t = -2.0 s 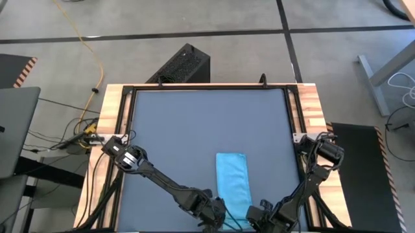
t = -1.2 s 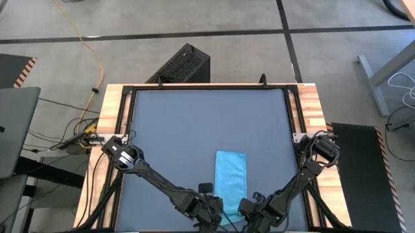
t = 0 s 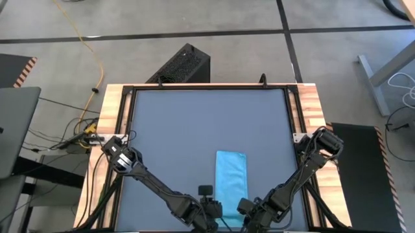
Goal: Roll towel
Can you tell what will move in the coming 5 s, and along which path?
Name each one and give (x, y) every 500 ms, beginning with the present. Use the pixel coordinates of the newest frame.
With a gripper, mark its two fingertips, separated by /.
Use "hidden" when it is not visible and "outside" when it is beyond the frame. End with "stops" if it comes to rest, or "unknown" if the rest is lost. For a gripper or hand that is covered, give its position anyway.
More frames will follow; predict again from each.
robot's left gripper: (218, 206)/(218, 210) (218, 207)/(218, 212) (219, 206)/(219, 211) (219, 203)/(219, 208) (218, 206)/(218, 210) (217, 211)/(217, 216) (216, 216)/(215, 220) (214, 212)/(212, 216) stops
robot's right gripper: (244, 227)/(244, 227) outside (241, 228)/(241, 228) (237, 223)/(237, 223) (239, 218)/(239, 218) (240, 218)/(240, 217) (239, 216)/(239, 215) (237, 214)/(237, 214) (237, 214)/(238, 213) (236, 211)/(236, 210) (242, 213)/(245, 208)

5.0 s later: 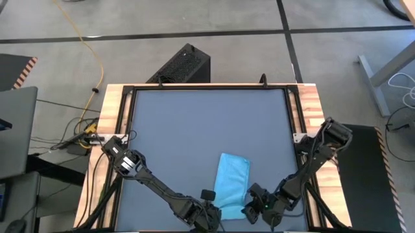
robot's right gripper: (242, 213)/(245, 208) (235, 223)/(235, 216) (234, 230)/(234, 223) (238, 219)/(238, 213) (233, 217)/(233, 211) (234, 216)/(235, 209) (238, 223)/(239, 216) (239, 220)/(240, 214) stops

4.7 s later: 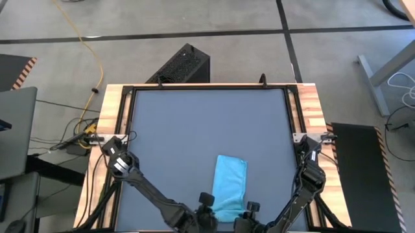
robot's left gripper: (216, 215)/(215, 217) (221, 223)/(220, 227) (218, 216)/(217, 221) (215, 214)/(214, 219) (215, 214)/(215, 215) (214, 216)/(214, 217) (214, 222)/(214, 222) (213, 220)/(213, 220) (216, 224)/(216, 224) (220, 221)/(220, 221) (215, 220)/(215, 220)
robot's right gripper: (240, 218)/(241, 213) (240, 218)/(241, 213) (240, 218)/(241, 213) (239, 217)/(241, 212) (241, 215)/(241, 215) (246, 220)/(246, 220) (248, 232)/(248, 232) (249, 229)/(249, 229) (250, 232)/(250, 231) (250, 222)/(250, 222) (248, 226)/(249, 225)

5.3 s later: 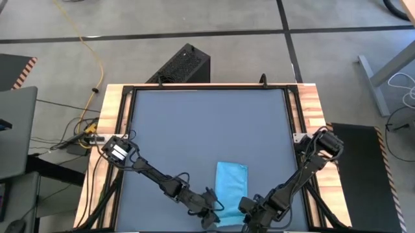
robot's left gripper: (213, 224)/(213, 224) (210, 222)/(210, 222) (208, 222)/(208, 222) (206, 221)/(206, 221) (207, 219)/(207, 219) (207, 221)/(207, 221) (208, 219)/(208, 219) (209, 219)/(209, 219) (209, 221)/(209, 221) (213, 213)/(213, 213) (209, 214)/(209, 214)
robot's right gripper: (247, 225)/(247, 224) (244, 220)/(245, 219) (245, 224)/(247, 218) (242, 222)/(245, 213) (234, 226)/(236, 216) (232, 232)/(233, 221) (231, 231)/(232, 220) outside/(234, 223) (232, 228)/(233, 217) (231, 226)/(232, 216) (231, 224)/(232, 218)

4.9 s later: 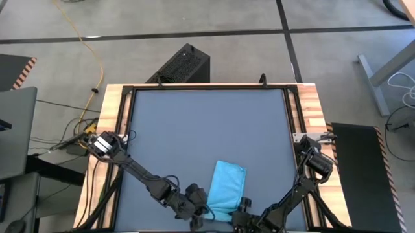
robot's left gripper: (208, 214)/(208, 214) (204, 213)/(204, 213) (205, 223)/(204, 224) (213, 231)/outside (209, 216)/(208, 221) (207, 211)/(206, 216) (210, 219)/(208, 225) (210, 211)/(209, 216) (212, 212)/(212, 217) (212, 213)/(212, 218) (210, 215)/(210, 220)

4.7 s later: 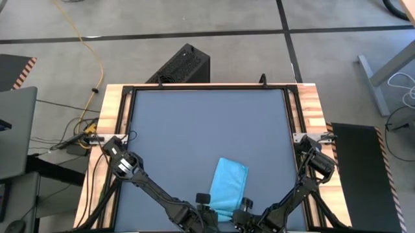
light blue towel: (228, 190) (229, 190) (231, 191) (236, 195) (240, 198) (242, 199) (242, 197) (242, 195) (243, 194) stops
robot's left gripper: (211, 216)/(210, 221) (211, 213)/(210, 218) (214, 214)/(214, 215) (218, 219)/(218, 219) (221, 224)/(221, 224) (224, 224)/(224, 224) (224, 213)/(224, 213) (220, 212)/(220, 212) (223, 208)/(223, 208) (230, 209)/(230, 209) (230, 210)/(230, 210)
robot's right gripper: (233, 223)/(234, 222) (235, 224)/(235, 223) (241, 225)/(242, 224) (247, 230)/(247, 229) outside outside (253, 224)/(253, 224) (252, 224)/(254, 221) (258, 213)/(262, 207) (256, 192)/(258, 189) (260, 182)/(262, 180)

